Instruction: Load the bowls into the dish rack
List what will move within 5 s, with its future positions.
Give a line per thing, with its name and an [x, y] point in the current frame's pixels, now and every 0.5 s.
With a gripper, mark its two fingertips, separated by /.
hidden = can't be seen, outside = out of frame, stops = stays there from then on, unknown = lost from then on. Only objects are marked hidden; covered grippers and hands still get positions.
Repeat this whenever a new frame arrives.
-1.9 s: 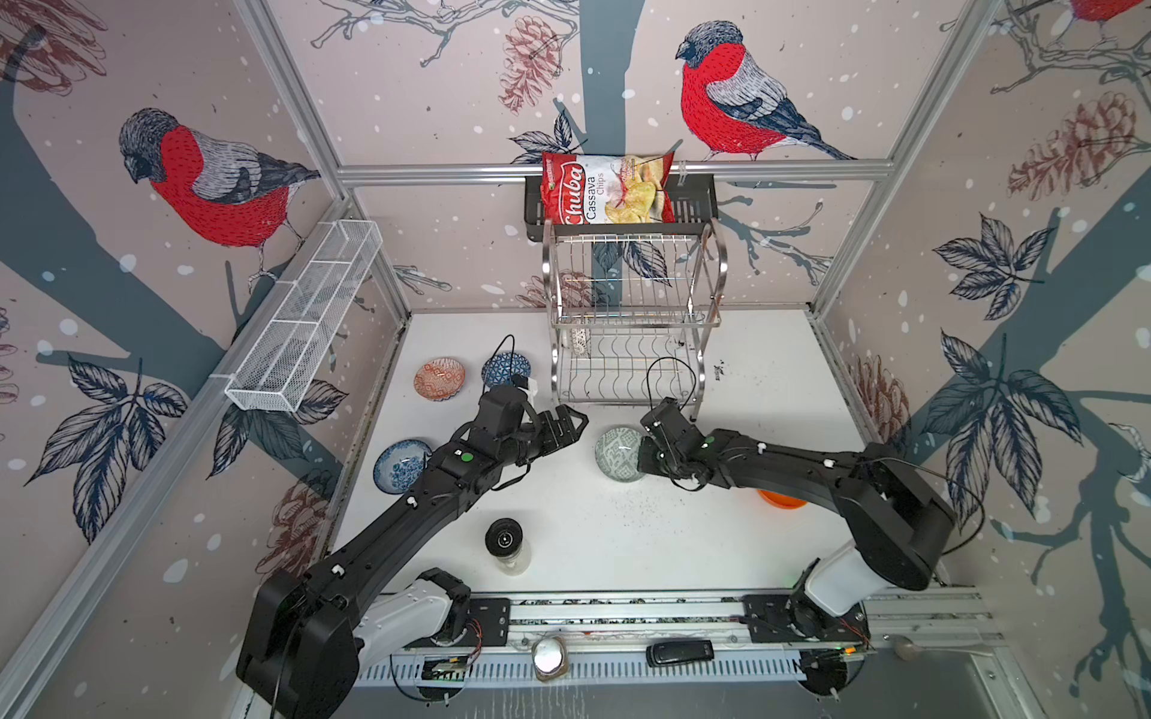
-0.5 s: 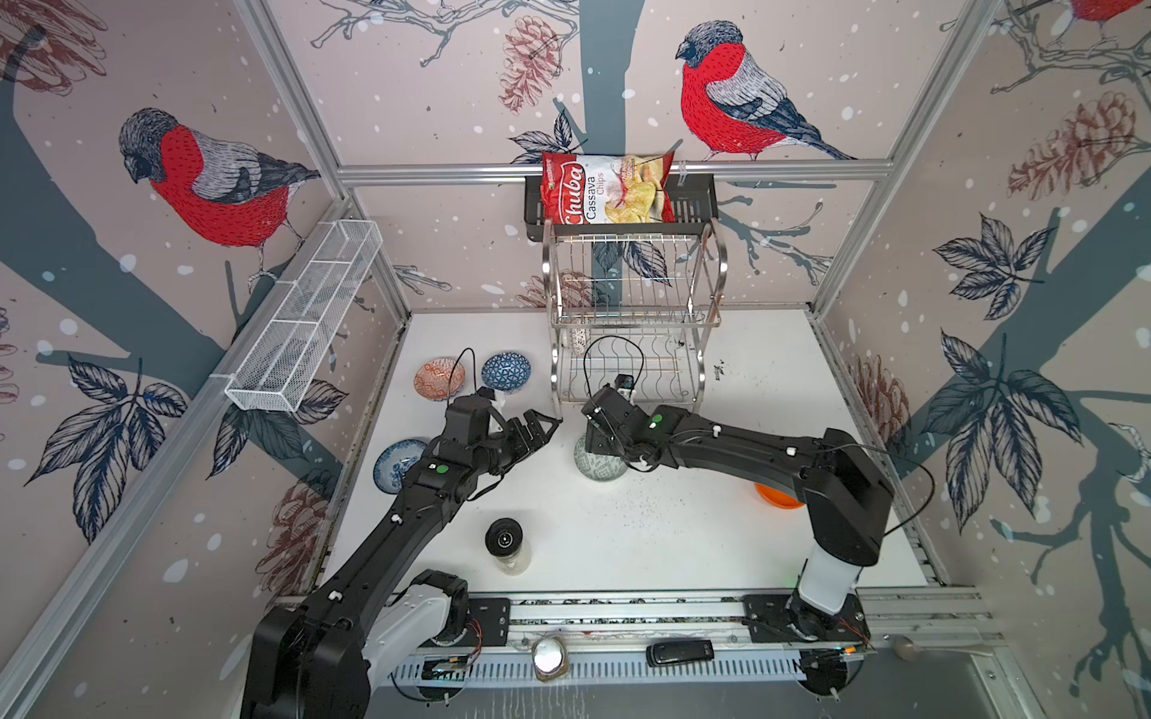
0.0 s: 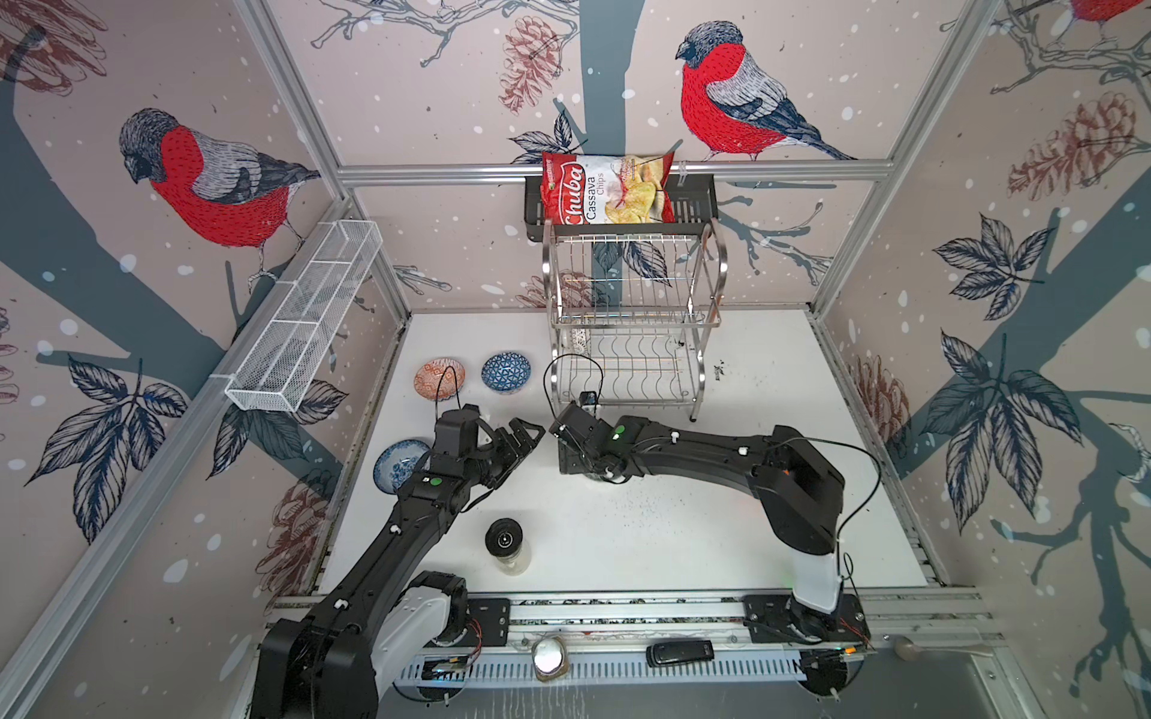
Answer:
grey-green patterned bowl: [604, 455] [604, 455] [605, 455] [608, 454] [610, 444] [614, 419] [618, 394] [618, 373] [611, 361] [603, 349] [600, 344]
robot's left gripper: [518, 458]/[543, 430] [520, 464]/[542, 433] [519, 457]/[540, 425] [523, 462]/[543, 431] [533, 433]/[553, 402] [534, 409]/[557, 380] [540, 410]/[566, 386] [541, 396]/[568, 373] stops
robot's right gripper: [564, 454]/[599, 451] [568, 466]/[589, 463] [581, 457]/[585, 456] [578, 458]/[582, 458] [586, 431]/[589, 431] [605, 396]/[607, 396] [610, 385]/[611, 386] [611, 355]/[612, 356] [602, 342]/[603, 343] [602, 331]/[603, 332] [603, 325]/[604, 326]

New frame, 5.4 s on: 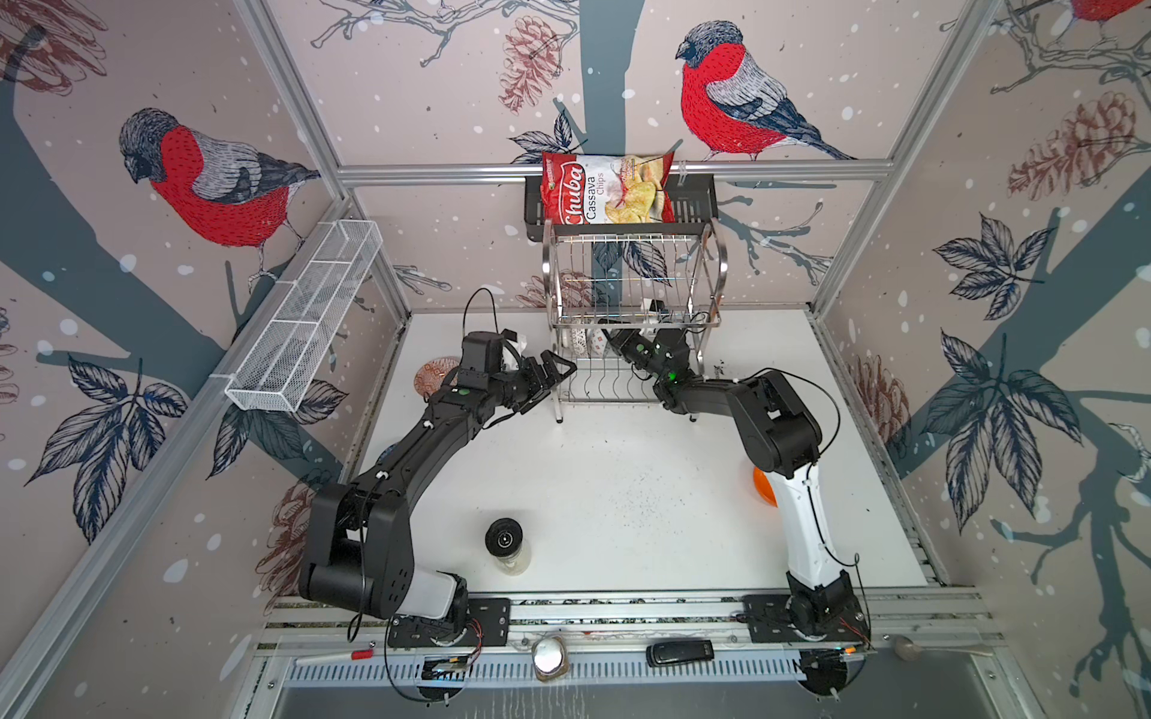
robot's left gripper: [550, 389]/[575, 367] [561, 404]/[584, 381] [565, 402]/[589, 380] [567, 403]/[590, 381] [567, 403]/[591, 379] [568, 402]/[591, 379] [568, 403]/[591, 380] [571, 405]/[595, 382] stops

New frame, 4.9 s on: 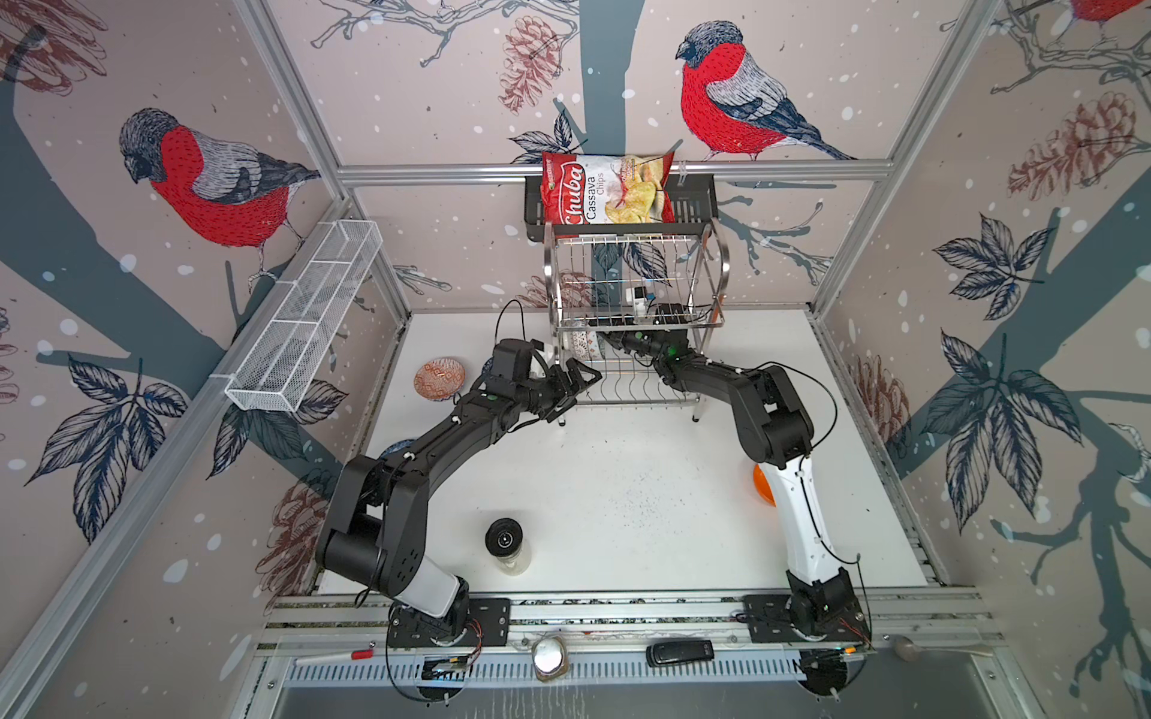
robot's left gripper: [577, 399]/[600, 376] [576, 398]/[600, 375] [576, 398]/[600, 376] [576, 401]/[600, 378] [577, 401]/[601, 379] [573, 398]/[597, 376] [570, 397]/[594, 375] [567, 399]/[590, 377] [565, 398]/[589, 376] [575, 406]/[599, 385] [592, 416]/[619, 397]
robot's right gripper: [589, 321]/[591, 323] [590, 325]/[591, 327] [594, 329]/[595, 332] [595, 333]/[598, 337] [594, 334]/[597, 339] [596, 343]/[599, 349] [596, 353]/[600, 359] [599, 364]/[604, 371] [601, 365]/[609, 373] [606, 368]/[623, 378] [632, 375]/[659, 384]

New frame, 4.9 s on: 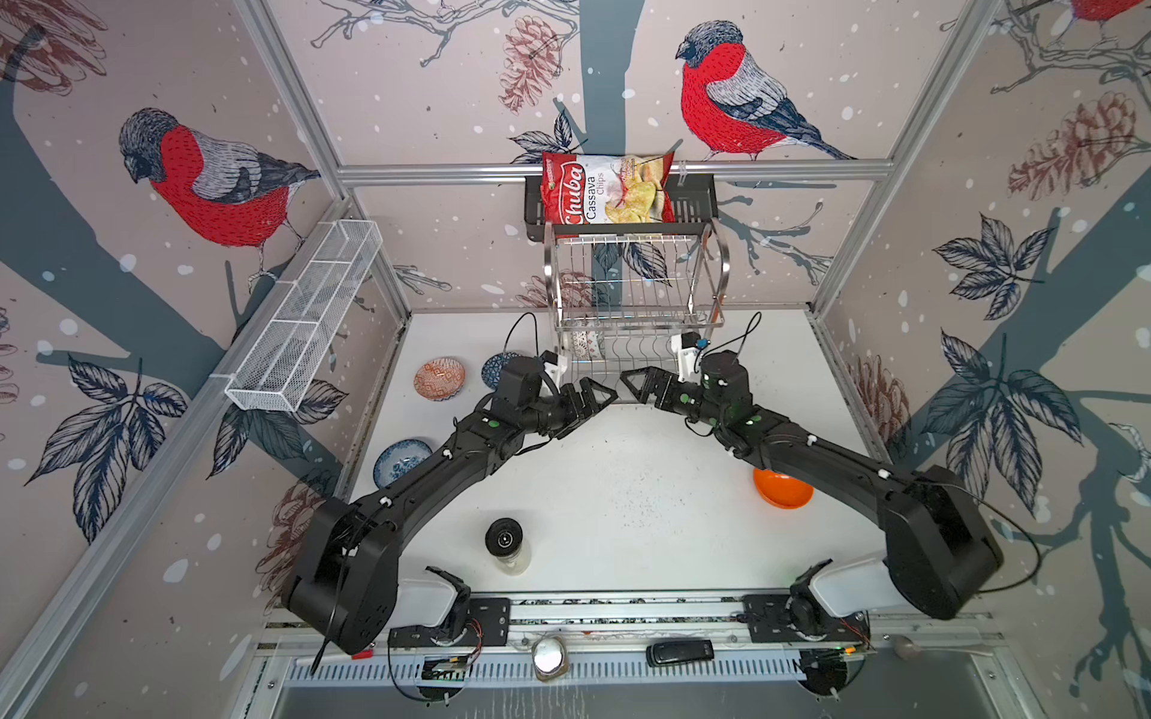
orange bowl: [782, 482] [782, 482] [782, 482] [782, 482] [771, 469] [719, 459] [658, 451] [620, 441] [611, 439] stops
robot's left gripper: [590, 414]/[616, 395] [611, 431]/[641, 413] [656, 453]/[690, 440] [665, 455]/[699, 442] [658, 444]/[690, 430] [621, 423]/[649, 404] [573, 417]/[598, 393] [549, 425]/[570, 398] [548, 445]/[567, 418] [540, 448]/[554, 417] [523, 454]/[532, 421]
robot's right gripper: [623, 375]/[649, 384] [690, 382]/[726, 401] [771, 435]/[806, 470] [788, 466]/[815, 500] [781, 484]/[790, 495] [751, 477]/[753, 479] [680, 461]/[682, 462] [637, 447]/[639, 447] [624, 433]/[639, 434] [592, 430]/[613, 428] [576, 442]/[591, 439]

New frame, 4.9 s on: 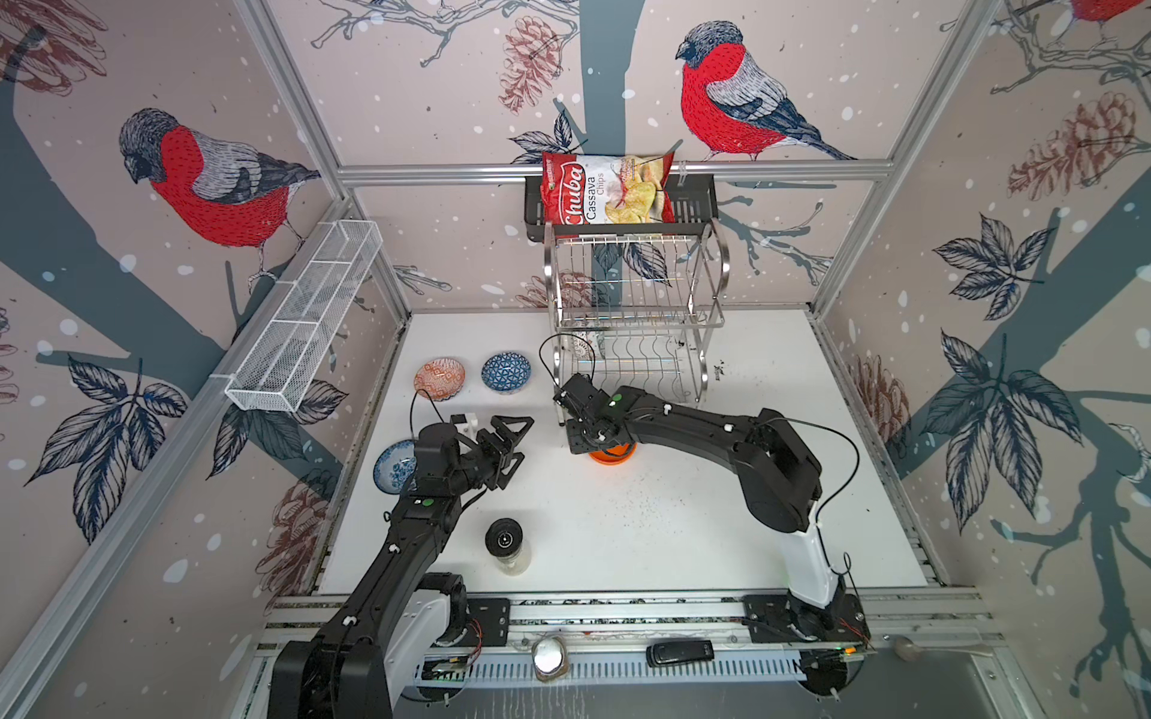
orange bowl: [610, 439] [612, 437] [612, 432] [610, 424] [621, 413] [628, 396] [628, 376] [615, 359] [611, 348] stops
robot's left gripper: [523, 454]/[532, 421] [527, 460]/[537, 426] [534, 454]/[546, 421] [547, 440]/[560, 410] [555, 413]/[571, 387] [564, 406]/[581, 381] [571, 398]/[590, 376] [571, 400]/[593, 381] [574, 407]/[596, 388] stops
robot's right gripper: [574, 440]/[592, 437] [588, 445]/[592, 444] [579, 445]/[582, 445] [590, 420]/[593, 420] [612, 401]/[614, 402] [635, 381]/[637, 382] [625, 364]/[625, 365] [614, 348]/[615, 350] [611, 333]/[612, 334] [611, 324]/[612, 326] [609, 324]/[610, 325]

